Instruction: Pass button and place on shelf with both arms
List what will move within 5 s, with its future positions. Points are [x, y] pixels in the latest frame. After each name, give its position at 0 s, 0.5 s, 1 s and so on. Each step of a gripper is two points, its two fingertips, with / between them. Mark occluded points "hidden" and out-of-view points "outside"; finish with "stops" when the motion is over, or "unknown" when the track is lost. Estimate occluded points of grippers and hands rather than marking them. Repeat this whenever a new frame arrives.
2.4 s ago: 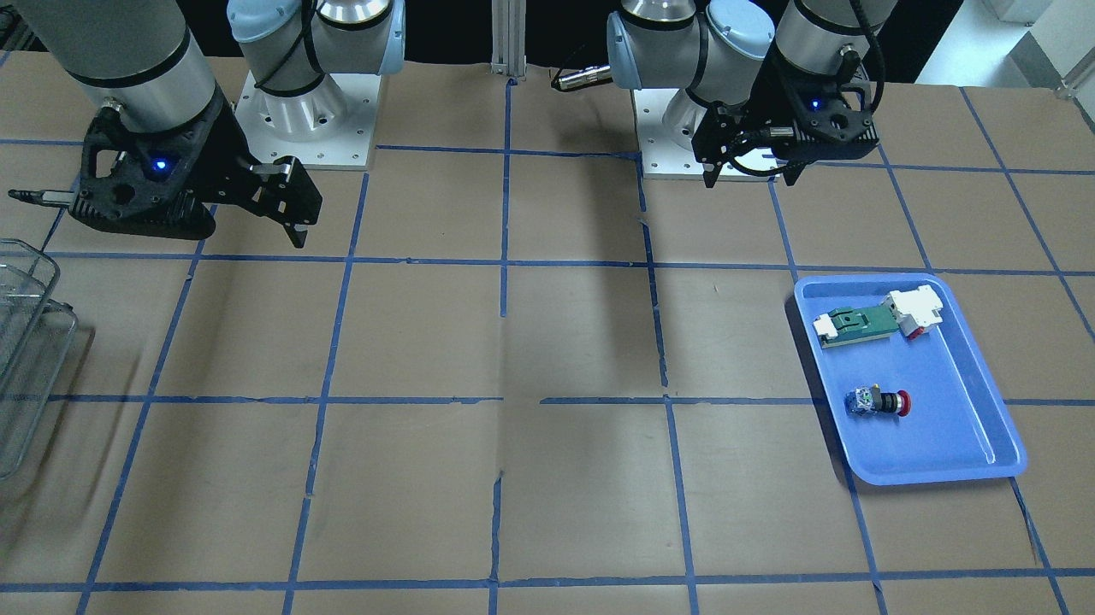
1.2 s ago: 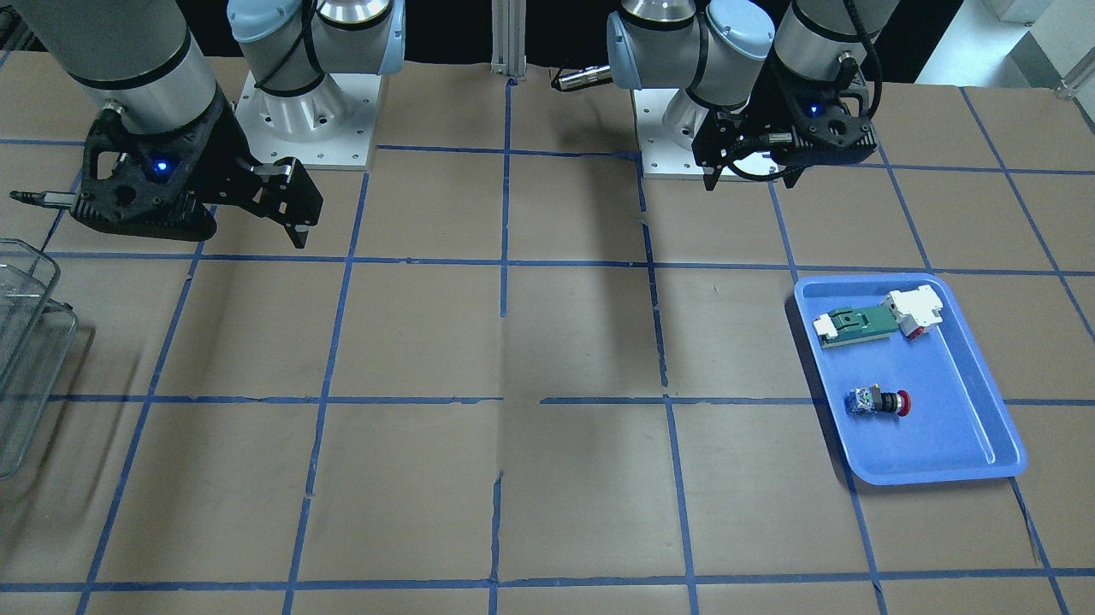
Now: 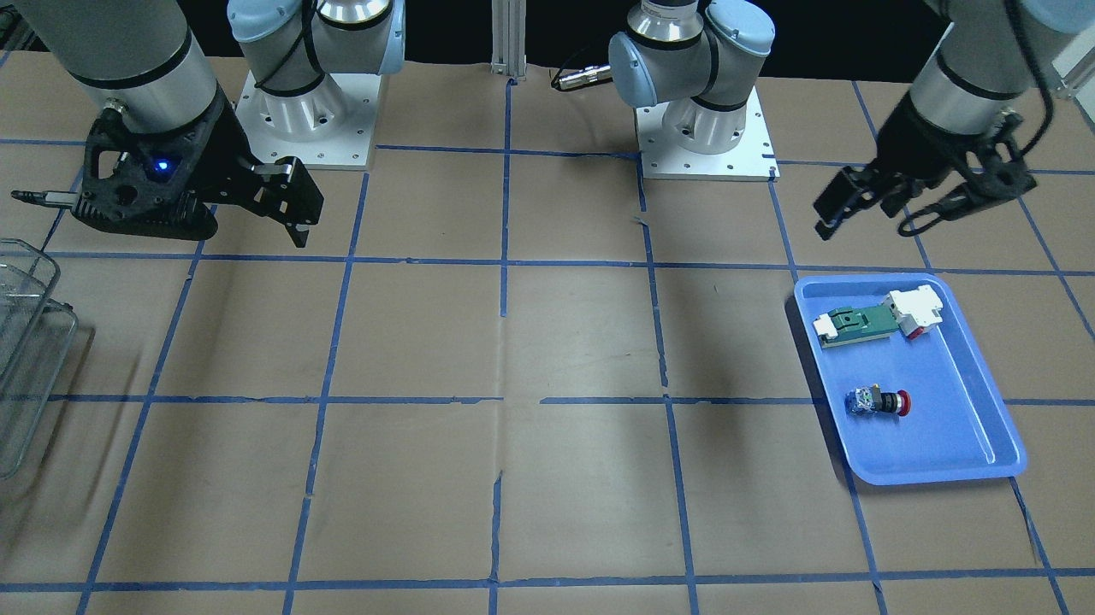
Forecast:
red push button with blue-grey block: [879, 401] [879, 401] [879, 401] [879, 401] [879, 401] [879, 401] [879, 401] [879, 401] [879, 401] [865, 401] [851, 401]
robot's left gripper: [878, 215]/[818, 235] [984, 262]/[948, 298] [997, 315]/[987, 364] [981, 365]/[996, 422] [944, 385]/[969, 441] [916, 384]/[943, 439] [894, 386]/[919, 441] [886, 387]/[909, 442] [882, 389]/[901, 437] [885, 395]/[895, 419] [882, 396]/[893, 423]

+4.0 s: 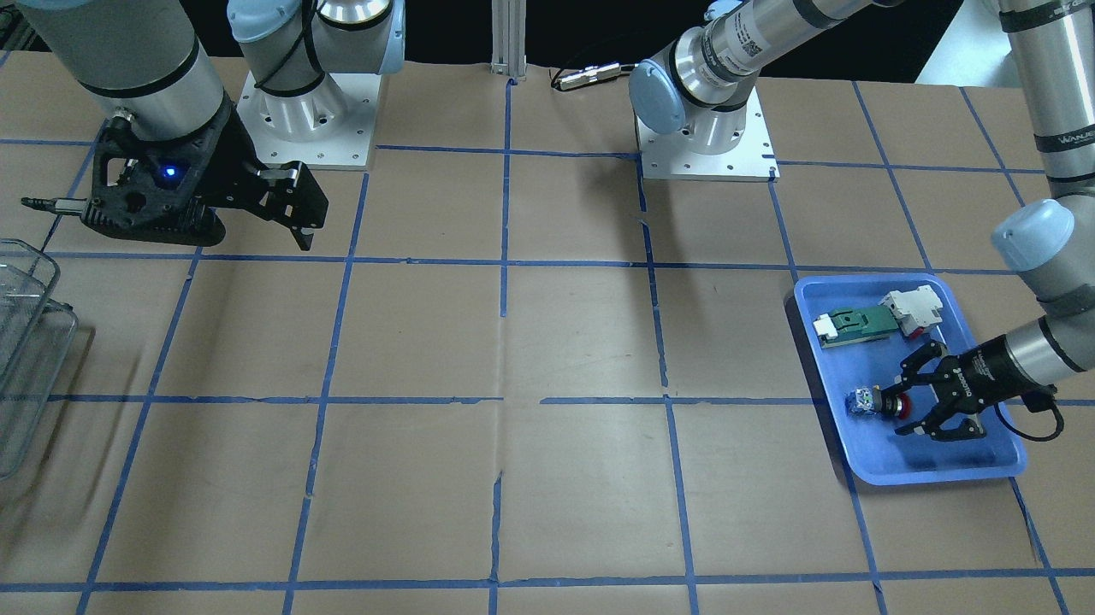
red push button with blue-grey block: [879, 401] [865, 401] [850, 401] [759, 380] [636, 349] [512, 318] [461, 288] [429, 260] [422, 248] [415, 237] [419, 229]
robot's left gripper: [881, 390]/[900, 435] [886, 395]/[895, 418] [878, 396]/[889, 423] [754, 382]/[763, 413] [598, 351]/[603, 383] [516, 315]/[520, 347] [464, 275]/[466, 306] [445, 255]/[447, 287] [436, 241]/[438, 273] [434, 233]/[435, 265] [433, 228]/[435, 260]
robot's right gripper: [306, 241]/[217, 234] [305, 242]/[216, 235] [302, 248]/[213, 242] [308, 242]/[215, 250] [331, 212]/[248, 260] [331, 195]/[290, 268] [331, 205]/[326, 278] [363, 210]/[364, 280] [386, 207]/[378, 281] [395, 202]/[386, 275] [400, 205]/[392, 269]

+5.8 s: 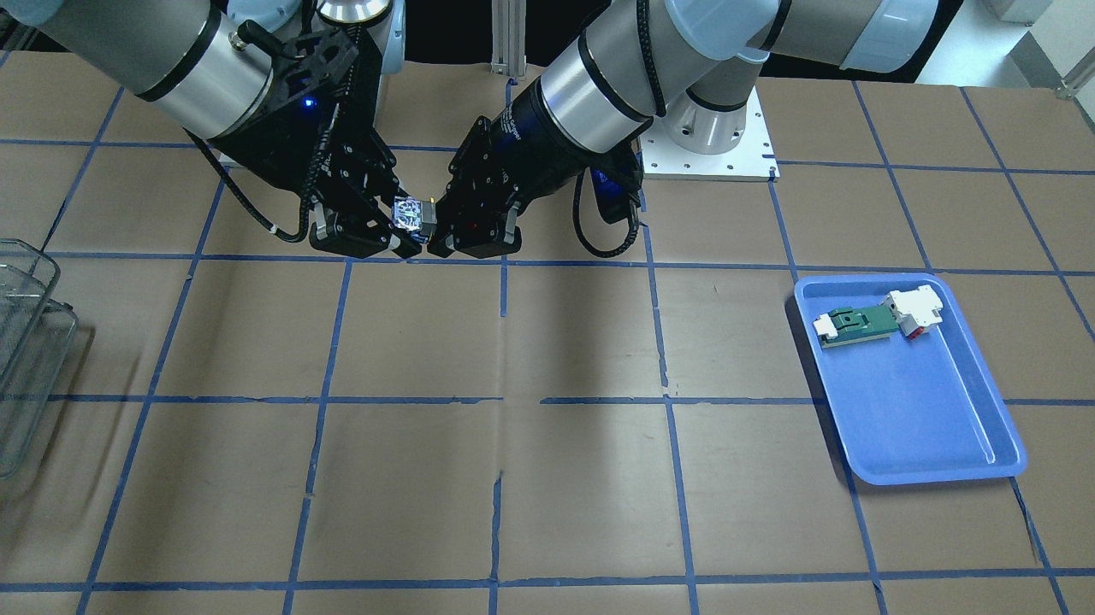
red push button with blue-grey block: [429, 220] [431, 220] [364, 250] [244, 302] [123, 354] hidden hidden hidden hidden hidden hidden
robot's left gripper: [433, 221]/[435, 251] [436, 223]/[437, 251] [442, 199]/[445, 251] [515, 226]/[528, 277] [668, 278]/[673, 323] [801, 244]/[763, 291] [834, 205]/[764, 222] [824, 194]/[751, 200] [812, 191]/[740, 190] [806, 186]/[733, 184] [800, 184]/[727, 181]
robot's right gripper: [418, 217]/[415, 249] [419, 215]/[418, 247] [418, 216]/[417, 248] [357, 248]/[352, 281] [128, 335]/[110, 369] outside outside outside outside outside [203, 271]/[129, 340]

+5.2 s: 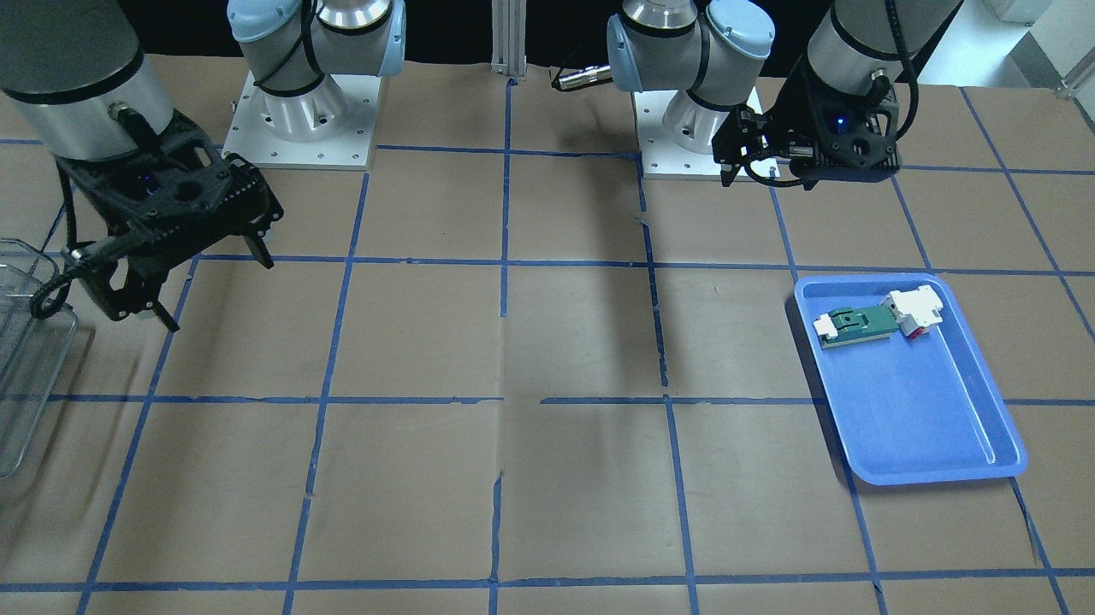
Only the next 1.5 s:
robot's right gripper: [259, 265]/[174, 322] [289, 227]/[190, 250] [299, 244]/[204, 253] [295, 251]/[203, 252]

